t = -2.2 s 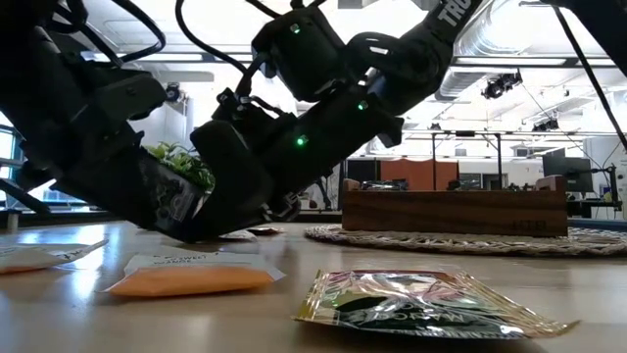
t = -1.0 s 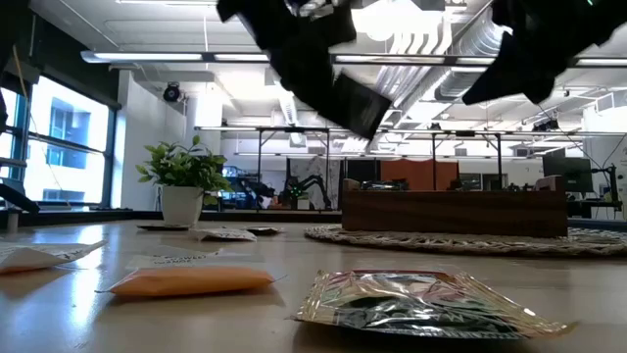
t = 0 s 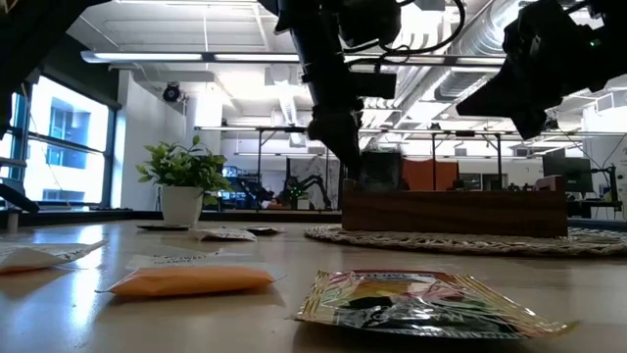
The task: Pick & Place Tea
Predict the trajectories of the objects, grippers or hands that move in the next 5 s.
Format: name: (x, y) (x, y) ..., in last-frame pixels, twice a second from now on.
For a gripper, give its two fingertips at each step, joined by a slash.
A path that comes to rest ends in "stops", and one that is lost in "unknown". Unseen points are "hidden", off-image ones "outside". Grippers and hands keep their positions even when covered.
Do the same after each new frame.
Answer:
dark tea packet: (379, 175) (381, 184) (383, 193) (384, 199) stops
dark tea packet: (164, 227) (164, 227) (164, 227) (164, 227) (166, 228) (172, 230) (138, 241) (135, 241) (135, 241) (140, 241) (140, 238)
robot's left gripper: (355, 164)/(354, 170) (332, 140)/(333, 147) (251, 63)/(254, 65) (168, 127)/(173, 130) (166, 204)/(175, 206) (164, 236)/(166, 240) (135, 217)/(114, 217) (79, 186)/(64, 182) (69, 209)/(86, 197) (80, 243)/(103, 229) (115, 237)/(136, 226)
robot's right gripper: (456, 109)/(456, 109) (454, 106)/(454, 106) (443, 95)/(443, 95) (380, 65)/(380, 65) (326, 69)/(326, 70) (330, 97)/(330, 97) (329, 94)/(329, 95) (266, 129)/(266, 129) (182, 193)/(182, 193) (191, 228)/(191, 228) (182, 243)/(182, 243)

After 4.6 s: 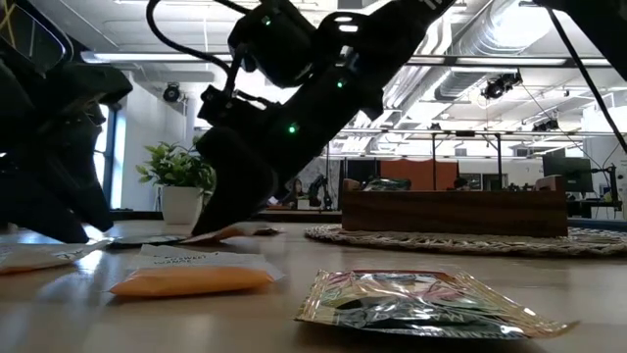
dark tea packet: (143, 241) (139, 237) (137, 237) (136, 236) (136, 236) (137, 236) (143, 237) (147, 238) (154, 236) (185, 217) (247, 174)
orange and white tea packet: (222, 233) (218, 231) (218, 233) (217, 233) (217, 233) (216, 233) (216, 233) (215, 232) (243, 237) (272, 241) (274, 241)
robot's left gripper: (86, 241)/(108, 227) (122, 237)/(141, 228) (125, 235)/(139, 231) (130, 236)/(133, 235) (131, 234)/(134, 234) (136, 231)/(138, 231) (138, 236)/(149, 235) (141, 239)/(156, 236) (139, 240)/(139, 240) (154, 214)/(154, 214) (217, 156)/(217, 156)
robot's right gripper: (194, 236)/(194, 236) (182, 246)/(182, 246) (184, 259)/(184, 259) (184, 262)/(184, 262) (186, 261)/(186, 261) (185, 261)/(185, 261) (185, 261)/(185, 261) (190, 259)/(190, 259) (185, 259)/(185, 259) (255, 178)/(255, 178) (395, 141)/(395, 141)

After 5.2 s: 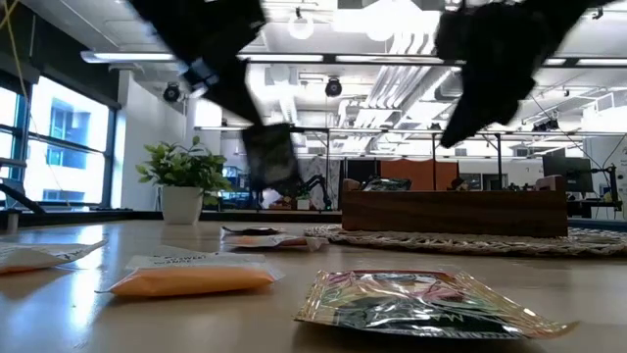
dark tea packet: (384, 199) (384, 199) (384, 199) (384, 199) (382, 199) (381, 199) (381, 199) (379, 199) (368, 197) stops
dark tea packet: (271, 157) (362, 132) (381, 176) (375, 182) (379, 195) (380, 198) (380, 198) (378, 200) (367, 197) stops
wooden tea box: (455, 209) (455, 209) (455, 209) (454, 209) (451, 209) (451, 209) (451, 209) (448, 209) (437, 210) stops
robot's left gripper: (263, 126)/(263, 126) (354, 111)/(354, 111) (374, 150)/(374, 150) (363, 159)/(363, 159) (372, 151)/(372, 153) (355, 129)/(359, 128) (285, 45)/(288, 44) (170, 80)/(173, 81) (142, 130)/(145, 131) (142, 131)/(145, 132) (164, 131)/(165, 132)
robot's right gripper: (439, 147)/(439, 147) (456, 113)/(456, 113) (454, 106)/(454, 107) (455, 107)/(455, 107) (453, 104)/(453, 104) (424, 123)/(424, 123) (362, 169)/(362, 169) (375, 203)/(375, 203) (355, 199)/(355, 199) (317, 123)/(317, 123) (312, 106)/(313, 110)

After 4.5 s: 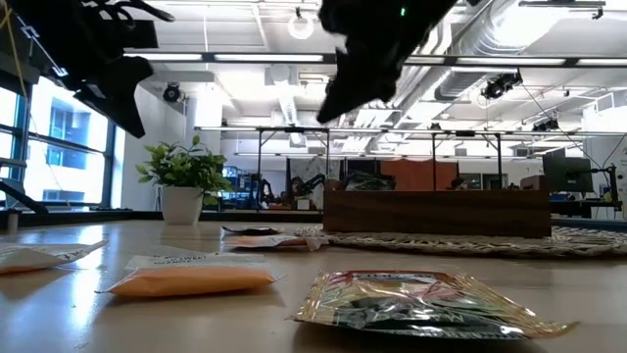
orange and white tea packet: hidden hidden hidden hidden hidden hidden hidden hidden hidden (551, 122) (415, 115)
robot's left gripper: (142, 131)/(145, 132) (164, 131)/(165, 132) (190, 119)/(190, 118) (208, 102)/(209, 99) (214, 95)/(216, 91) (219, 95)/(220, 91) (216, 95)/(217, 92) (216, 95)/(217, 91) (216, 95)/(217, 91) (219, 92)/(221, 88) (222, 93)/(224, 90)
robot's right gripper: (317, 123)/(317, 123) (312, 106)/(313, 110) (344, 87)/(341, 103) outside outside outside outside outside outside (497, 133)/(497, 134) (413, 111)/(412, 111)

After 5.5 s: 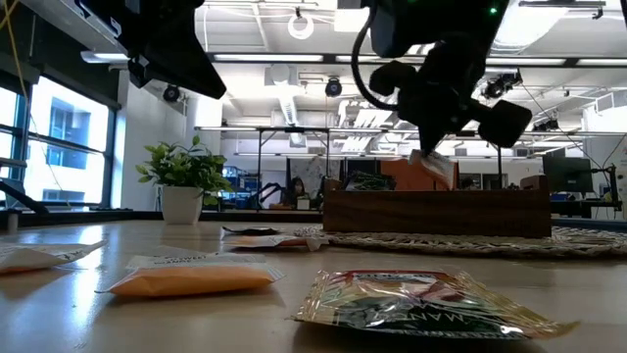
orange and white tea packet: (274, 241) (274, 241) (274, 241) (274, 241) (273, 240) (272, 239) (286, 231) (359, 96) (413, 142) (440, 162) (445, 172)
orange and white tea packet: (431, 176) (429, 186) (427, 196) (426, 198) (426, 198) (426, 198) (430, 198) (431, 198) (430, 201) stops
robot's left gripper: (223, 93)/(225, 89) (221, 94)/(223, 91) (221, 95)/(222, 92) (214, 101)/(215, 98) (218, 190)/(220, 189) (242, 241)/(245, 240) (239, 242)/(242, 239) (239, 241)/(242, 239) (242, 240)/(245, 238) (245, 238)/(249, 236) (245, 237)/(249, 235)
robot's right gripper: (424, 153)/(424, 153) (430, 166)/(425, 164) (444, 173)/(429, 165) (312, 77)/(313, 83) (306, 225)/(301, 214) (312, 250)/(306, 234) (320, 236)/(319, 235) (377, 81)/(377, 80) (449, 134)/(449, 134) (441, 126)/(440, 125) (468, 158)/(466, 156)

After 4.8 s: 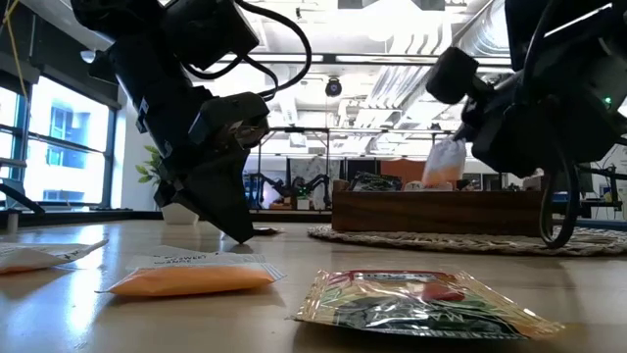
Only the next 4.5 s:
orange and white tea packet: (444, 166) (447, 180) (444, 183) (441, 186) (436, 190) (432, 196) stops
orange and white tea packet: (193, 275) (193, 275) (193, 275) (193, 275) (193, 275) (193, 275) (193, 275) (195, 275) (198, 275) (216, 266)
robot's left gripper: (245, 237)/(249, 235) (245, 237)/(250, 235) (247, 236)/(251, 234) (251, 214)/(255, 211) (250, 117)/(252, 114) (233, 132)/(235, 129) (218, 106)/(219, 102) (145, 52)/(144, 46) (131, 66)/(130, 61) (127, 72)/(126, 67)
robot's right gripper: (454, 139)/(452, 138) (460, 154)/(457, 152) (443, 131)/(435, 124) (469, 127)/(468, 126) (434, 184)/(434, 184) (393, 188)/(393, 188) (351, 87)/(351, 87) (287, 52)/(289, 66) (219, 196)/(229, 205) (239, 275)/(249, 263)

